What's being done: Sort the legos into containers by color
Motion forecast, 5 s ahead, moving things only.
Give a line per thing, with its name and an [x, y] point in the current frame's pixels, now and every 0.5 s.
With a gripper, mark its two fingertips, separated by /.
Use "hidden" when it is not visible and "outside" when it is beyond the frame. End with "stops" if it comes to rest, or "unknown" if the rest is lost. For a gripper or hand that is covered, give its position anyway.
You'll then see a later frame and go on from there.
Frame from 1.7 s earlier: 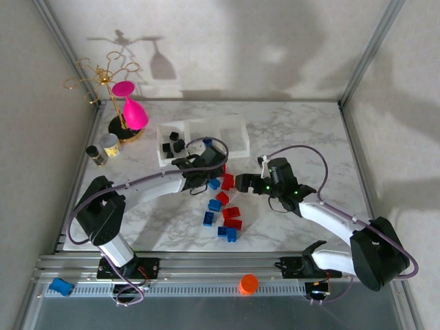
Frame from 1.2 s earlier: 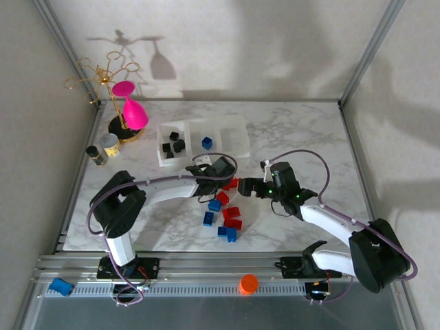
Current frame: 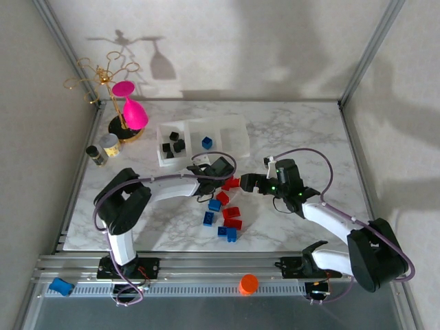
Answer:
robot's left gripper: [206, 180]/[213, 177] [203, 150]/[210, 147] [200, 134]/[206, 132] [198, 133]/[209, 130] [198, 133]/[211, 129] [205, 170]/[221, 168] [207, 191]/[223, 191] [207, 197]/[223, 199] [208, 201]/[222, 204] [209, 203]/[220, 205] [202, 175]/[212, 175]
robot's right gripper: [241, 180]/[259, 181] [240, 172]/[258, 173] [241, 167]/[259, 169] [242, 163]/[261, 165] [242, 167]/[260, 169] [240, 181]/[259, 181] [243, 193]/[262, 193] [246, 191]/[265, 191] [246, 191]/[265, 191] [246, 191]/[265, 192] [241, 183]/[259, 184]

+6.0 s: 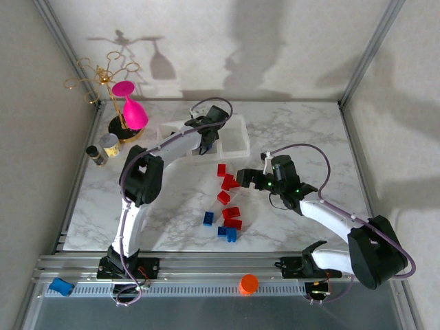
blue lego brick: [208, 219] [208, 219] [208, 219] [208, 219] hidden hidden hidden hidden [199, 150] hidden [199, 150]
robot's left gripper: [195, 135]/[208, 131] [190, 143]/[205, 140] [195, 190]/[211, 189] [201, 212]/[216, 213] [204, 214]/[214, 215] [204, 200]/[212, 200] [198, 149]/[205, 148] [198, 136]/[205, 134] [195, 136]/[207, 133] [202, 155]/[216, 154] [210, 191]/[226, 191]
robot's right gripper: [238, 175]/[256, 176] [238, 176]/[256, 177] [238, 191]/[256, 190] [237, 201]/[256, 197] [237, 201]/[256, 198] [235, 194]/[254, 191] [240, 179]/[259, 178] [236, 174]/[255, 174] [235, 174]/[254, 174] [236, 177]/[254, 177] [239, 190]/[259, 189]

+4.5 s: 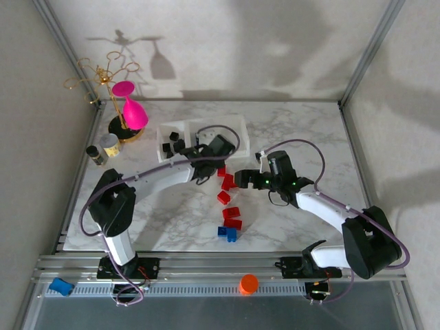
robot's left gripper: [202, 156]/[217, 155] [210, 191]/[227, 191] [209, 220]/[226, 220] [211, 227]/[228, 227] [216, 227]/[233, 228] [212, 228]/[227, 229] [219, 229]/[232, 229] [218, 229]/[226, 229] [210, 213]/[218, 213] [195, 144]/[203, 142] [198, 136]/[205, 134]
robot's right gripper: [236, 177]/[254, 177] [239, 190]/[259, 189] [244, 199]/[264, 199] [245, 198]/[265, 198] [245, 198]/[265, 198] [245, 198]/[265, 198] [245, 198]/[265, 198] [245, 199]/[265, 198] [241, 193]/[261, 193] [239, 180]/[258, 182] [240, 174]/[260, 176]

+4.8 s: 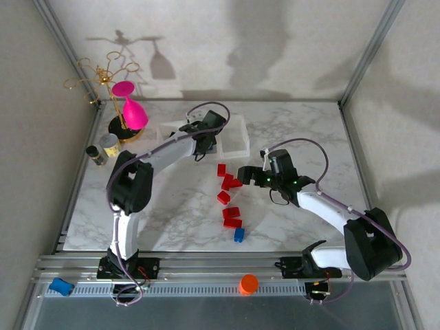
robot's left gripper: [196, 138]/[203, 136] [196, 133]/[207, 131] [195, 137]/[208, 134] [206, 174]/[221, 172] [226, 216]/[242, 216] [229, 233]/[245, 234] [232, 234]/[242, 235] [234, 223]/[243, 223] [208, 168]/[217, 166] [196, 135]/[203, 133] [193, 127]/[204, 123]
robot's right gripper: [240, 174]/[259, 176] [241, 174]/[260, 177] [240, 174]/[260, 176] [245, 186]/[265, 188] [253, 197]/[274, 201] [255, 195]/[275, 200] [255, 194]/[274, 199] [252, 192]/[270, 196] [237, 185]/[256, 187] [234, 175]/[253, 177] [234, 175]/[253, 177]

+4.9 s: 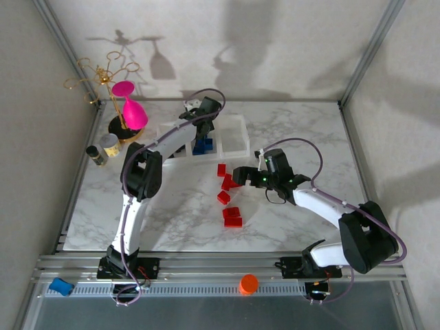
red lego brick: [223, 197] [223, 197] [223, 197] hidden hidden hidden hidden hidden hidden hidden [231, 138]
robot's left gripper: [193, 127]/[203, 123] [192, 129]/[205, 125] [185, 161]/[202, 157] [176, 182]/[195, 174] [177, 185]/[198, 177] [175, 185]/[198, 175] [173, 171]/[195, 161] [166, 162]/[188, 151] [168, 161]/[191, 151] [170, 169]/[192, 159] [177, 180]/[199, 170]
robot's right gripper: [234, 175]/[253, 177] [235, 177]/[255, 177] [227, 189]/[247, 184] [216, 201]/[233, 192] [219, 200]/[229, 194] [218, 195]/[224, 192] [217, 157]/[224, 155] [230, 136]/[236, 135] [229, 134]/[240, 132] [233, 146]/[248, 144] [236, 174]/[253, 172]

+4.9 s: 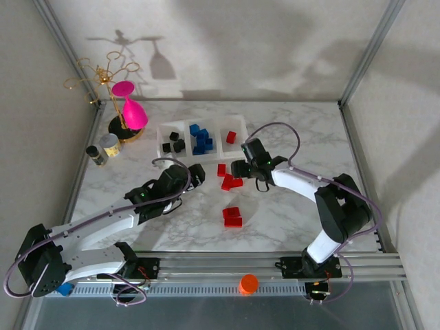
red lego brick: [236, 183] [236, 183] hidden hidden [236, 192] hidden hidden hidden [233, 145] stops
robot's left gripper: [176, 178]/[198, 168] [178, 181]/[200, 172] [177, 181]/[199, 172] [178, 181]/[200, 172] [178, 181]/[200, 172] [178, 181]/[200, 172] [178, 180]/[200, 171] [182, 170]/[204, 161] [181, 162]/[203, 152] [180, 167]/[203, 158] [174, 178]/[196, 168]
robot's right gripper: [236, 169]/[253, 167] [232, 178]/[250, 176] [228, 183]/[244, 181] [231, 182]/[240, 181] [232, 183]/[242, 182] [235, 191]/[243, 190] [237, 190]/[242, 190] [239, 157]/[244, 157] [233, 133]/[242, 134] [229, 151]/[242, 150] [222, 179]/[239, 176]

